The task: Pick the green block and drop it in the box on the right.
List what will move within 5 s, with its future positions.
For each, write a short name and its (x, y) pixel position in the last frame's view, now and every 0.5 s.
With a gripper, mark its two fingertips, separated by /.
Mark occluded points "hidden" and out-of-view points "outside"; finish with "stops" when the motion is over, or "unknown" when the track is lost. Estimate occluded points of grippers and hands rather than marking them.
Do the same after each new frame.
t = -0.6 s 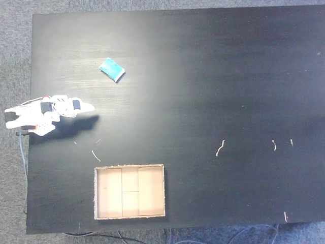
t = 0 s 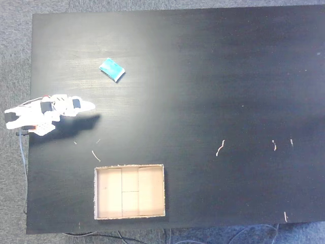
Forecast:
blue-green block: (112, 70) (112, 70) (112, 70) (113, 72) (114, 105) (100, 201) (130, 190) stops
gripper: (95, 104)/(95, 104) (81, 67)/(88, 54) (100, 81)/(114, 63) (106, 79)/(115, 68) (120, 100)/(127, 93) (105, 209)/(113, 212) (120, 186)/(136, 188) (92, 110)/(92, 110) (95, 108)/(95, 108) stops

